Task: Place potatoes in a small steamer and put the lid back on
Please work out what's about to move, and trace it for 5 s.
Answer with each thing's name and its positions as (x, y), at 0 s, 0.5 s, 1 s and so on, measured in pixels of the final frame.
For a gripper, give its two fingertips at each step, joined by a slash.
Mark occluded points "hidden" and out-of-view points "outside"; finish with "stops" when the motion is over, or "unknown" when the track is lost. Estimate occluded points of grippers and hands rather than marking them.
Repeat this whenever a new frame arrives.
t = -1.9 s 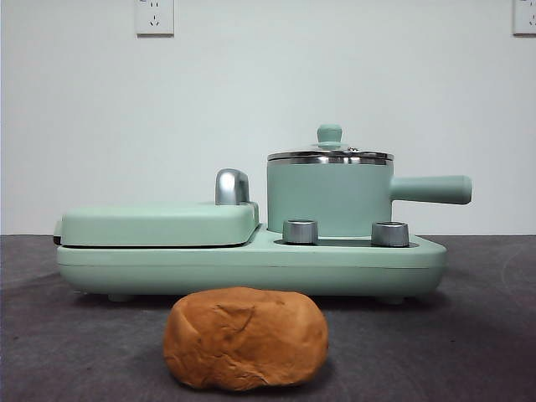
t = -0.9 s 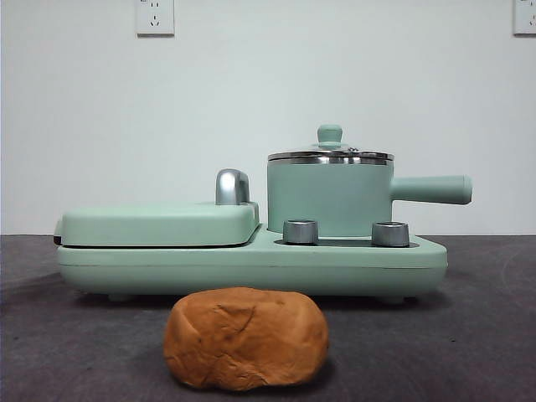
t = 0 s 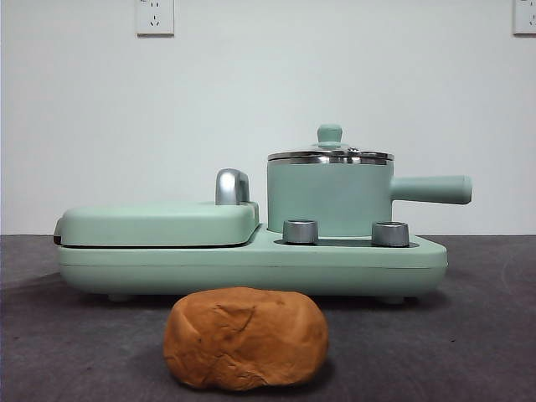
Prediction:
glass lid with green knob: (330, 150) (330, 150) (330, 150) (330, 150) (330, 150) (330, 150) (330, 150) (329, 148) (316, 91) (254, 61) (170, 43)
left gripper: outside outside outside (250, 80)/(281, 64) (283, 99)/(315, 86) (313, 129)/(347, 120) (324, 137)/(349, 132) (327, 133)/(346, 129) (315, 72)/(332, 66) (249, 42)/(276, 38) (167, 20)/(199, 15)

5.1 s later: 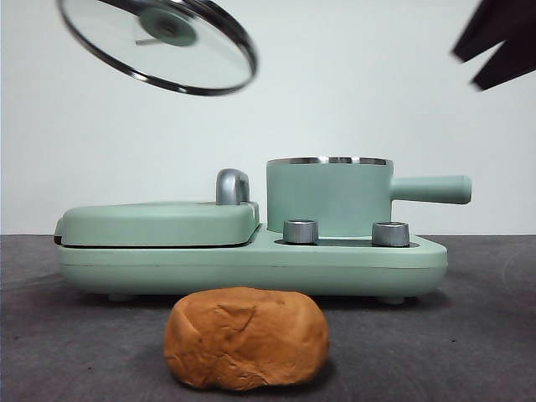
brown potato: (245, 338) (245, 338) (245, 338) (245, 337) (340, 140) (359, 78) (343, 131) (334, 173) hidden hidden hidden
glass lid with green knob: (159, 41) (128, 21) (120, 17) (118, 17) (118, 18) (118, 18) (118, 18) (119, 18) (119, 18) (127, 18) (177, 34)
left gripper: (157, 17)/(189, 12) (126, 3)/(161, 2) (117, 0)/(152, 0) (115, 0)/(150, 0) (115, 0)/(150, 0) (115, 0)/(150, 0) (115, 0)/(150, 0) (115, 0)/(150, 0) (115, 0)/(150, 0) (123, 0)/(158, 0) (172, 14)/(203, 10)
right gripper: (456, 57)/(475, 85) (358, 160)/(373, 175) (275, 264)/(298, 256) (260, 333)/(289, 316) (338, 136)/(374, 135) (351, 72)/(390, 74) (335, 127)/(367, 127) (328, 154)/(355, 154) (336, 84)/(372, 91) (383, 65)/(428, 75) (489, 67)/(514, 80)

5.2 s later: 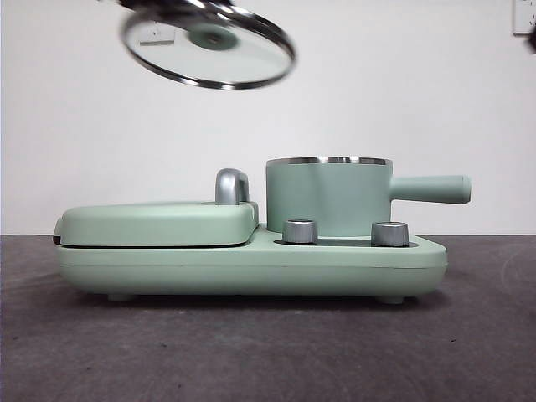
glass lid with green knob: (209, 45) (299, 94) (322, 120) (326, 143) (322, 144) (327, 145) (328, 149) stops
left gripper: (204, 25)/(232, 18) (299, 74)/(318, 67) (320, 105)/(338, 97) (323, 129)/(342, 122) (320, 130)/(338, 124) (325, 131)/(342, 125) (326, 137)/(344, 131) (319, 140)/(345, 135) (296, 99)/(321, 90) (223, 71)/(250, 54) (161, 55)/(189, 31)
right gripper: (531, 47)/(534, 63) outside outside outside outside outside outside outside outside (504, 42)/(518, 63) (384, 67)/(432, 84)

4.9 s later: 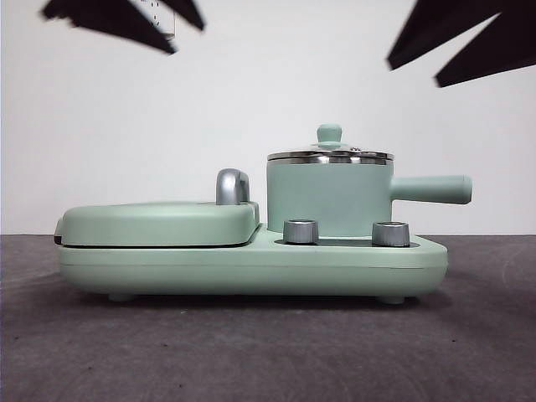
left gripper: (175, 52)/(204, 28) (104, 66)/(135, 39) (88, 60)/(96, 52) (90, 56)/(95, 49) outside outside outside outside outside outside outside
right gripper: (390, 65)/(438, 83) (362, 71)/(410, 88) (370, 79)/(381, 87) (366, 66)/(374, 73) (361, 54)/(368, 62) (361, 54)/(368, 62) (361, 54)/(368, 62) (385, 57)/(392, 64) (466, 64)/(473, 70) outside outside

